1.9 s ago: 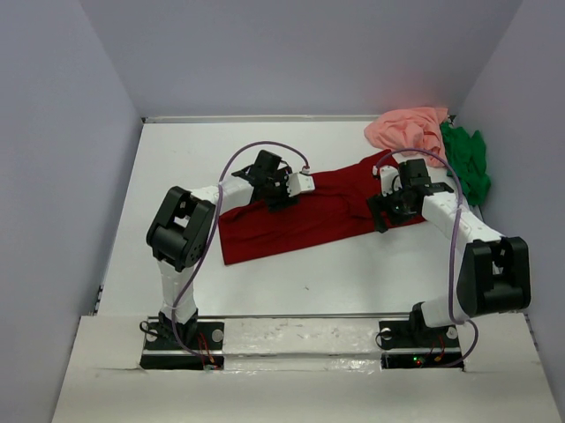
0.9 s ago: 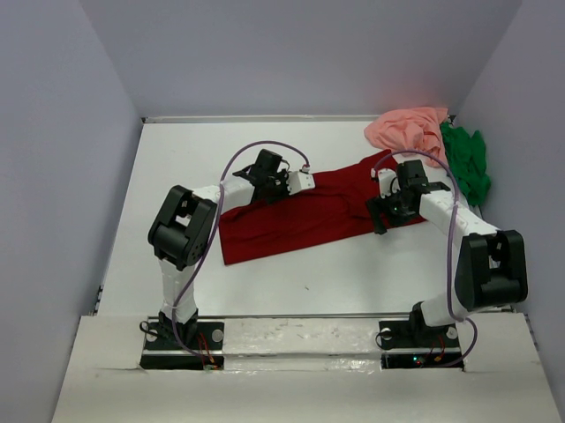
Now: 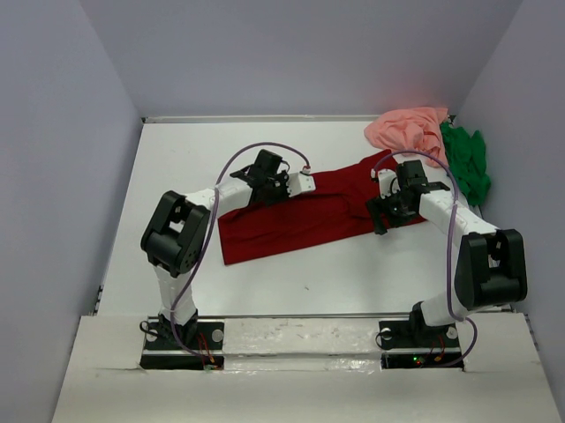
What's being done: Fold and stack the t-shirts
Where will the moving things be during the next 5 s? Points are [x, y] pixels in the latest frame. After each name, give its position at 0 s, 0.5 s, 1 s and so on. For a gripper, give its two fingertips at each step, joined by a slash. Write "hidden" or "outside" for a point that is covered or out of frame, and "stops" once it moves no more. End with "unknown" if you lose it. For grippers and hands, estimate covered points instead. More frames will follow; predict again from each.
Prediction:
red t-shirt: [316, 211] [316, 211] [316, 211] [316, 211] [316, 211] [316, 211] [316, 211] [316, 211] [316, 211] [313, 210] [303, 216]
robot's left gripper: [281, 195]/[281, 195] [280, 198]/[280, 198] [282, 211]/[282, 211] [280, 205]/[281, 213] [271, 198]/[274, 209] [227, 186]/[229, 188] [226, 201]/[227, 202] [222, 199]/[224, 202] [219, 201]/[220, 202] [215, 200]/[215, 200] [201, 221]/[201, 221]
robot's right gripper: [375, 231]/[396, 221] [375, 232]/[395, 222] [375, 233]/[395, 222] [375, 233]/[395, 223] [375, 234]/[395, 223] [383, 227]/[384, 227] [383, 230]/[383, 230] [383, 233]/[383, 233] [383, 234]/[383, 234] [383, 237]/[383, 237] [385, 227]/[385, 227]

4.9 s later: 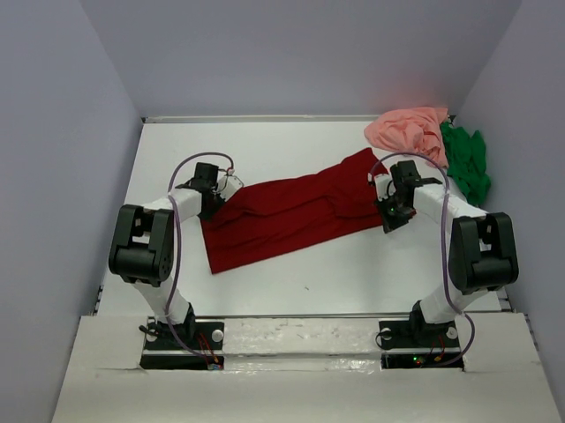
red t-shirt: [304, 214] [302, 221] [302, 224] [302, 224] [300, 220] [289, 218] [276, 220] stops
robot's left gripper: [203, 214]/[203, 214] [208, 252]/[208, 252] [203, 242]/[203, 242] [192, 202]/[192, 202] [191, 193]/[191, 193] [179, 199]/[179, 199] [161, 201]/[161, 201] [169, 197]/[169, 197] [174, 195]/[174, 195] [177, 197]/[177, 197] [178, 200]/[178, 200]
robot's right gripper: [385, 231]/[385, 231] [381, 209]/[381, 209] [377, 181]/[377, 181] [363, 181]/[363, 181] [361, 174]/[361, 174] [346, 154]/[346, 154] [307, 149]/[307, 149] [336, 126]/[336, 126] [330, 154]/[330, 154] [322, 187]/[322, 187] [324, 194]/[324, 194]

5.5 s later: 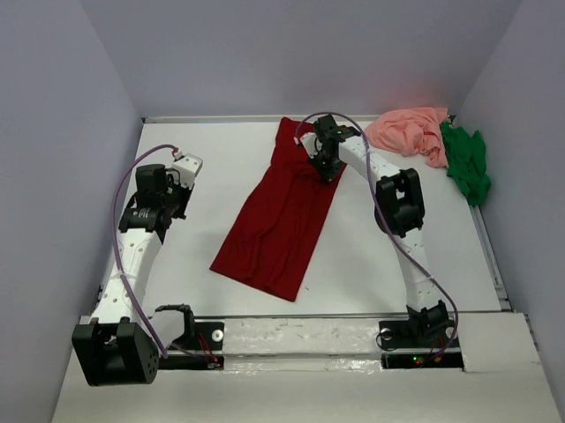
red t-shirt: [283, 211] [301, 198] [305, 196] [305, 196] [305, 196] [305, 196] [305, 200] [306, 206] [306, 212] stops
robot's left gripper: [182, 200]/[182, 200] [189, 200]/[189, 200] [208, 198]/[208, 198] [249, 219]/[249, 219] [260, 228]/[260, 228] [266, 240]/[266, 240] [270, 245]/[270, 245] [276, 266]/[276, 266] [275, 287]/[275, 287] [265, 214]/[265, 214] [226, 199]/[226, 199]
robot's right gripper: [330, 180]/[330, 180] [343, 160]/[343, 160] [346, 164]/[346, 164] [351, 209]/[353, 206] [346, 227]/[346, 227] [341, 235]/[341, 235] [336, 221]/[336, 221] [346, 214]/[346, 214] [353, 213]/[353, 213] [349, 212]/[349, 212] [338, 222]/[338, 222]

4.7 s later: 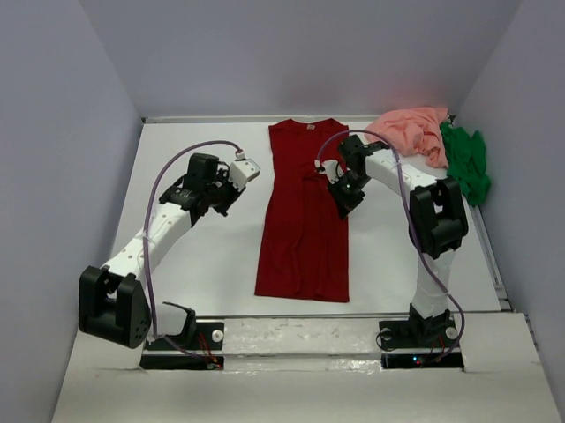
robot's left gripper: [236, 200]/[236, 200] [221, 197]/[221, 197] [221, 198]/[221, 198] [221, 199]/[224, 201] [230, 202]/[243, 220] [237, 216]/[252, 233] [243, 233]/[249, 245] [237, 228]/[242, 240] [274, 190]/[274, 190] [297, 165]/[297, 165] [298, 166]/[298, 166]
robot's right gripper: [342, 218]/[342, 218] [339, 220]/[339, 220] [346, 217]/[346, 217] [349, 209]/[349, 209] [369, 233]/[379, 224] [370, 247]/[380, 239] [372, 261]/[380, 253] [377, 248]/[378, 247] [349, 201]/[349, 201] [338, 177]/[338, 177] [340, 180]/[340, 180]

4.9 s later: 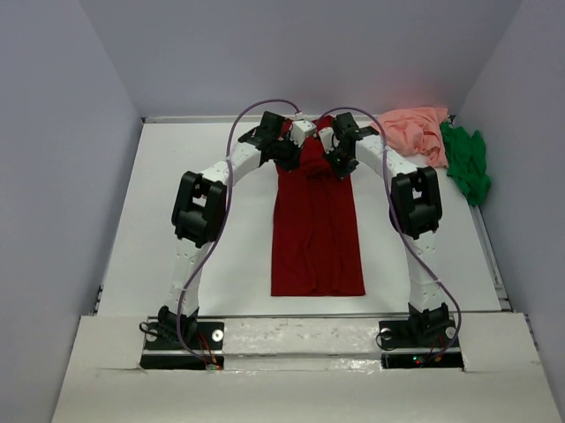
red t-shirt: [314, 209] [314, 209] [322, 200] [329, 190] stops
robot's left gripper: [300, 167]/[300, 167] [291, 173]/[291, 173] [291, 162]/[291, 162] [286, 143]/[286, 143] [283, 140]/[283, 140] [279, 147]/[283, 151] [281, 227]/[283, 232] [286, 252]/[290, 261] [306, 267]/[308, 278] [304, 255]/[306, 265] [310, 257]/[311, 269]
robot's right gripper: [339, 179]/[339, 179] [343, 183]/[343, 183] [340, 174]/[340, 174] [347, 152]/[347, 152] [346, 159]/[353, 154] [365, 168]/[385, 155] [375, 212]/[392, 203] [377, 234]/[395, 225] [382, 233]/[400, 224] [383, 235]/[402, 225] [387, 237]/[406, 227]

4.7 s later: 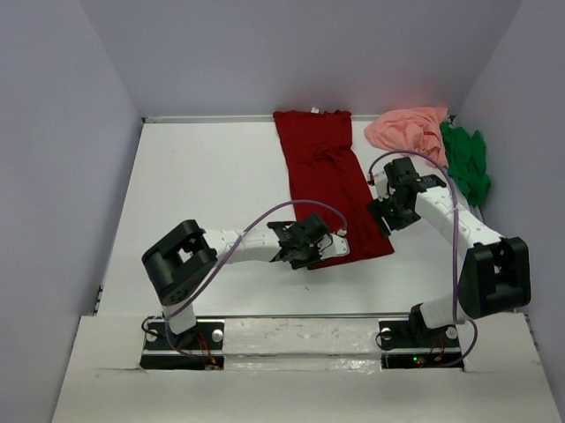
robot's left gripper: [303, 253]/[305, 262] [313, 260]/[314, 273] [312, 264]/[313, 278] [316, 261]/[317, 269] [315, 266]/[315, 266] [302, 269]/[302, 269] [302, 270]/[302, 270] [302, 269]/[302, 269] [302, 264]/[302, 264] stops
robot's right gripper: [385, 236]/[403, 226] [388, 236]/[406, 226] [387, 237]/[407, 226] [388, 237]/[407, 226] [393, 238]/[411, 225] [383, 247]/[397, 224] [381, 273]/[386, 268] [379, 273]/[387, 269] [376, 262]/[384, 258] [376, 266]/[383, 261] [378, 267]/[378, 267]

